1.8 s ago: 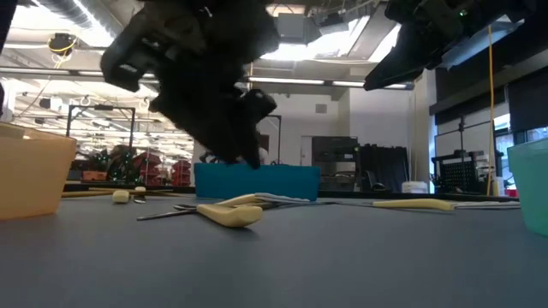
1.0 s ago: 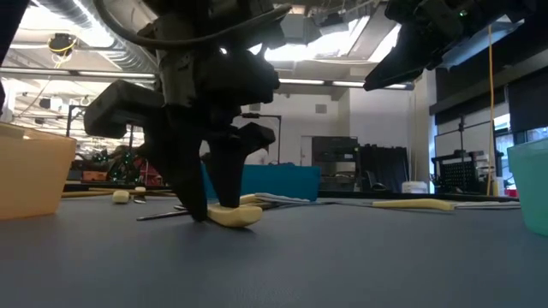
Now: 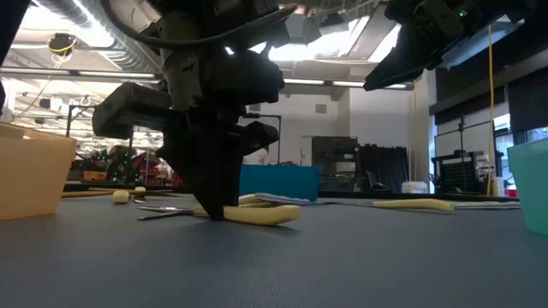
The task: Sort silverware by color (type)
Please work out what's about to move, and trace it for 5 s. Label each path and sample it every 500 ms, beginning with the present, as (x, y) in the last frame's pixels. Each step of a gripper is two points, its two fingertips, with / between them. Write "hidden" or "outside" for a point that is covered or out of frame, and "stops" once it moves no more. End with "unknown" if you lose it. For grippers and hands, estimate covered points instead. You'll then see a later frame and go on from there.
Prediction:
yellow-handled knife: (225, 213) (257, 180) (289, 148) (311, 131) (330, 119) (330, 118) (329, 117) (323, 112) (322, 106) (344, 114) (384, 110)
robot's left gripper: (231, 218)/(223, 219) (297, 160)/(293, 161) (312, 140)/(311, 142) (333, 125)/(333, 127) (345, 113)/(345, 115) (345, 113)/(345, 115) (345, 113)/(345, 115) (345, 111)/(345, 114) (346, 110)/(345, 114) (339, 112)/(337, 116) (326, 95)/(325, 98)
robot's right gripper: (366, 83)/(364, 89) (374, 74)/(368, 86) (378, 63)/(376, 85) (378, 22)/(379, 55) (376, 59)/(382, 90) (376, 84)/(384, 114) (382, 89)/(387, 112) (385, 101)/(386, 104) (384, 99)/(385, 102) (416, 103)/(416, 106) (453, 95)/(453, 98)

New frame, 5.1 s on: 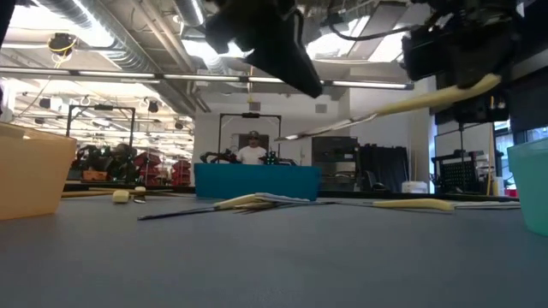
yellow-handled knife: (392, 110) (538, 58) hidden hidden hidden hidden hidden hidden hidden hidden hidden
robot's left gripper: (320, 90)/(318, 93) (292, 95)/(290, 97) (295, 89)/(295, 89) (309, 79)/(310, 78) (312, 76)/(314, 75) (312, 76)/(313, 76) (312, 77)/(313, 76) (312, 77)/(313, 76) (312, 76)/(313, 76) (322, 67)/(324, 65) (340, 58)/(344, 55)
robot's right gripper: (469, 89)/(469, 92) outside outside outside outside outside outside outside outside outside outside

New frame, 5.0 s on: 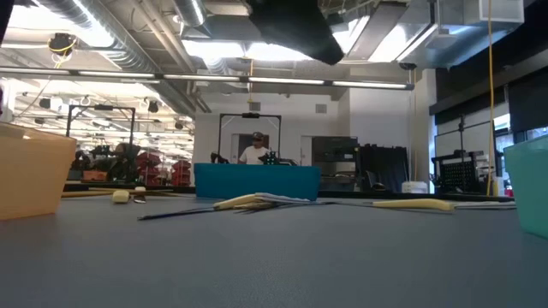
yellow-handled knife: (208, 207) (208, 207) (208, 207) (208, 207) (208, 207) (208, 207) (208, 207) (208, 207) (208, 208) (220, 208) (222, 208)
robot's left gripper: (337, 59)/(341, 56) (354, 63)/(360, 55) (344, 90)/(349, 84) (325, 135)/(336, 129) (314, 169)/(326, 167) (305, 190)/(317, 191) (298, 198)/(309, 200) (295, 202)/(305, 204) (298, 202)/(303, 203) stops

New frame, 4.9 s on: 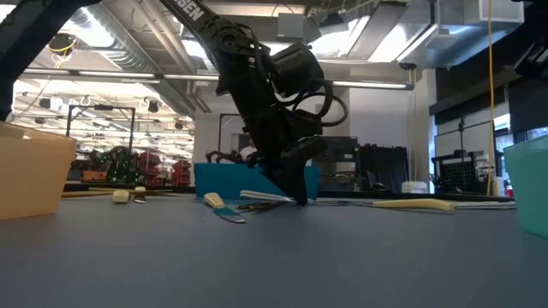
gray-handled knife: (297, 200) (296, 192) (295, 156) (297, 127) (299, 98) (346, 58) (381, 32) (382, 32) (383, 32) (384, 35) (385, 41)
robot's left gripper: (300, 202)/(302, 202) (301, 191)/(303, 191) (299, 155)/(300, 155) (294, 125)/(293, 125) (301, 103)/(300, 104) (334, 58)/(333, 60) (346, 45)/(345, 47) (348, 44)/(347, 45) (349, 44)/(347, 46) (349, 47)/(348, 49) (351, 45)/(347, 52)
robot's right gripper: outside outside outside outside outside/(462, 3) (398, 8)/(396, 34) (361, 22)/(360, 50) (359, 22)/(357, 51) (362, 21)/(360, 50) (362, 41)/(362, 43) (361, 39)/(361, 40)

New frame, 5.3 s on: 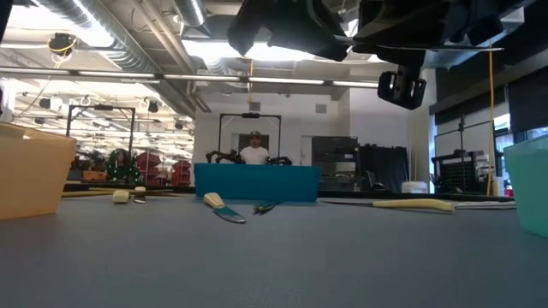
gray-handled knife: (384, 44) (377, 49) (373, 47) (370, 46) (369, 47) (371, 49) (369, 47) (350, 39) (328, 29) (325, 26) (323, 23)
robot's left gripper: (347, 44)/(344, 53) (340, 38)/(337, 48) (329, 42)/(326, 53) (313, 37)/(311, 47) (294, 34)/(290, 44) (285, 38)/(281, 48) (267, 44)/(263, 54) (222, 28)/(219, 27) (251, 17)/(252, 10) (286, 15)/(289, 2) outside
robot's right gripper: (360, 43)/(360, 43) (354, 48)/(354, 48) (353, 50)/(353, 50) (353, 47)/(353, 47) (354, 49)/(354, 50) (356, 52)/(356, 53) (357, 53)/(357, 53) (331, 40)/(331, 40) (313, 19)/(313, 19) (311, 22)/(311, 22) (309, 12)/(309, 12)

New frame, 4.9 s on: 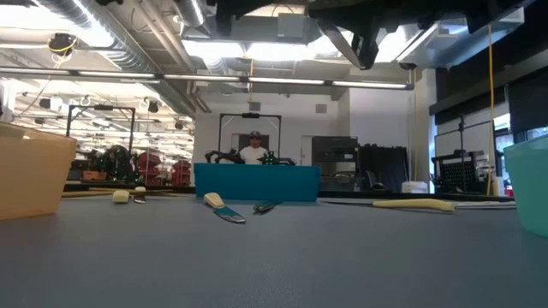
gray-handled knife: (324, 23) (322, 21) (316, 24) (312, 28) (312, 30) (308, 26) (301, 21) hidden hidden (13, 84) hidden
robot's right gripper: (309, 13)/(309, 13) (306, 5)/(306, 5) (295, 14)/(295, 14) (296, 14)/(296, 14) (297, 8)/(296, 13) outside/(308, 11) (347, 10)/(340, 32) (352, 22)/(344, 43) (351, 22)/(344, 43) (348, 25)/(342, 46) (348, 25)/(342, 45)

